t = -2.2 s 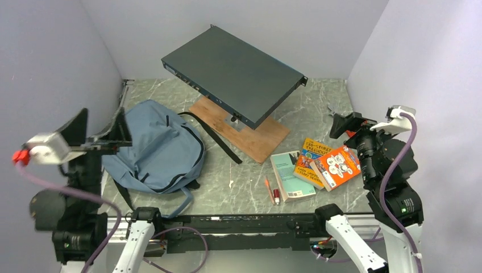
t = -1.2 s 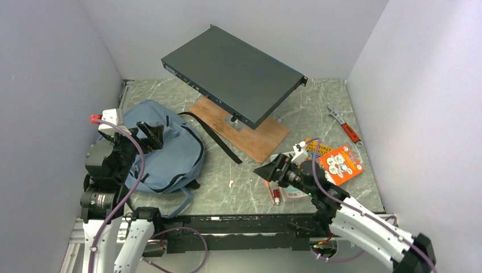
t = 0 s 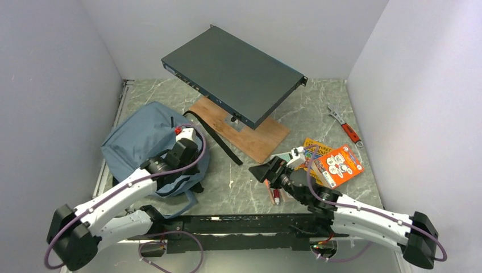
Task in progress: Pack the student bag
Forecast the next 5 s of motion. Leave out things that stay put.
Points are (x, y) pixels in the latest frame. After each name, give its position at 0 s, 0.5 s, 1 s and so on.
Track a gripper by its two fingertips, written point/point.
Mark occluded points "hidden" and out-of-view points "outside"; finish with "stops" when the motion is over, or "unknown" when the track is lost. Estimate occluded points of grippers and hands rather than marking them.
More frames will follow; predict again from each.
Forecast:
blue backpack: (155, 152) (193, 161) (198, 166) (200, 169) stops
robot's left gripper: (197, 166)/(197, 166) (234, 174)/(234, 174) (236, 186)/(237, 186) (203, 155)/(221, 153) (204, 140)/(212, 138) (208, 139)/(215, 138) (210, 138)/(211, 138) (203, 145)/(203, 145) (183, 171)/(183, 171) (166, 181)/(166, 181) (163, 179)/(174, 173)
robot's right gripper: (250, 168)/(263, 172) (237, 176)/(250, 175) (244, 161)/(256, 167) (238, 168)/(242, 168) (238, 169)/(239, 169) (238, 169)/(239, 169) (239, 169)/(239, 169) (241, 167)/(241, 167) (243, 165)/(243, 166) (242, 165)/(242, 166) (240, 164)/(247, 167)

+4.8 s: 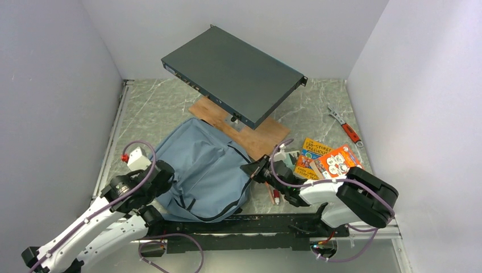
robot's left gripper: (166, 181)/(166, 181) (162, 169)/(183, 162) (150, 145)/(176, 145) (126, 151)/(152, 146) (130, 149)/(157, 146) (171, 146)/(194, 152) (191, 156)/(210, 170) (189, 156)/(207, 170) (192, 158)/(194, 159) (190, 156)/(190, 156) (191, 156)/(191, 156)
robot's right gripper: (242, 166)/(242, 166) (239, 168)/(256, 168) (231, 167)/(256, 169) (200, 158)/(223, 163) (209, 159)/(212, 160) (218, 165)/(218, 165) (217, 165)/(217, 165) (216, 166)/(217, 166) (216, 165)/(216, 165) (213, 168)/(217, 167) (234, 167)/(242, 165)

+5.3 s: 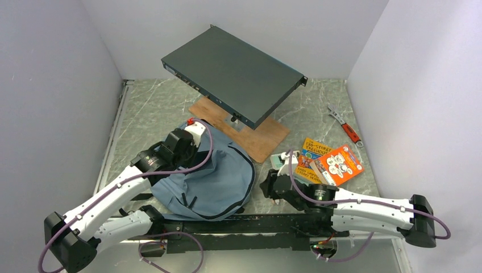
small red tube with white cap: (276, 196) (276, 196) (276, 196) hidden hidden (224, 169) (200, 156) hidden hidden hidden hidden
orange pen: (270, 191) (270, 191) (270, 191) hidden (258, 195) stops
robot's right gripper: (261, 184)/(268, 183) (271, 190)/(277, 190) (273, 191)/(280, 191) (274, 192)/(279, 192) (263, 178)/(266, 177) (220, 170)/(223, 168) (196, 159)/(199, 158) (195, 161)/(201, 157) (210, 167)/(216, 162) (255, 185)/(263, 183) (257, 194)/(265, 192)

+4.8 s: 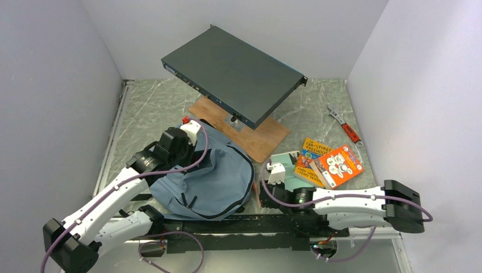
orange pen: (258, 195) hidden hidden hidden hidden (248, 198) (248, 192) (247, 186) (246, 180) (236, 173) (206, 170)
robot's right gripper: (260, 195)/(269, 193) (254, 193)/(263, 191) (256, 194)/(260, 193) (258, 186)/(262, 185) (258, 191)/(264, 189) (254, 190)/(259, 188) (249, 190)/(256, 190) (253, 189)/(254, 189) (264, 181)/(266, 181) (229, 167)/(230, 167) (198, 162)/(199, 162)

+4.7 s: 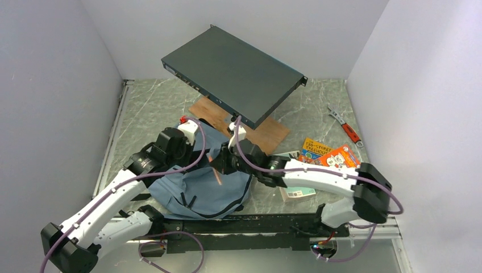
orange pen: (215, 170) (199, 170) (196, 161) hidden hidden hidden hidden hidden hidden hidden hidden
robot's left gripper: (190, 154)/(190, 154) (188, 154)/(188, 154) (188, 153)/(188, 153) (188, 153)/(188, 153) (189, 154)/(189, 154) (189, 154)/(189, 154) (190, 154)/(190, 154) (185, 149)/(197, 154) (147, 137)/(173, 143) (106, 152)/(134, 149) (113, 153)/(142, 150)
robot's right gripper: (212, 163)/(213, 163) (192, 164)/(194, 164) (191, 154)/(193, 153) (192, 156)/(201, 154) (195, 167)/(202, 163) (195, 159)/(197, 159) (196, 163)/(204, 158) (206, 183)/(215, 172) (184, 173)/(194, 160) (171, 176)/(182, 163) (178, 175)/(181, 171)

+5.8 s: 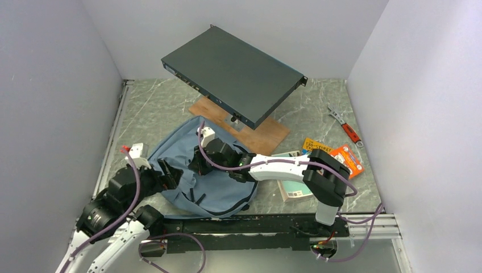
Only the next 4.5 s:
robot's left gripper: (161, 172)/(182, 170) (172, 179)/(189, 175) (181, 184)/(194, 181) (184, 183)/(192, 181) (188, 182)/(192, 180) (181, 178)/(181, 178) stops
robot's right gripper: (189, 167)/(189, 166) (189, 167)/(189, 167) (192, 163)/(192, 163) (194, 164)/(194, 164) (195, 163)/(196, 163) (220, 139)/(220, 139) (223, 140)/(223, 140) (199, 170)/(213, 159) (189, 208)/(193, 191) (182, 216)/(182, 200)

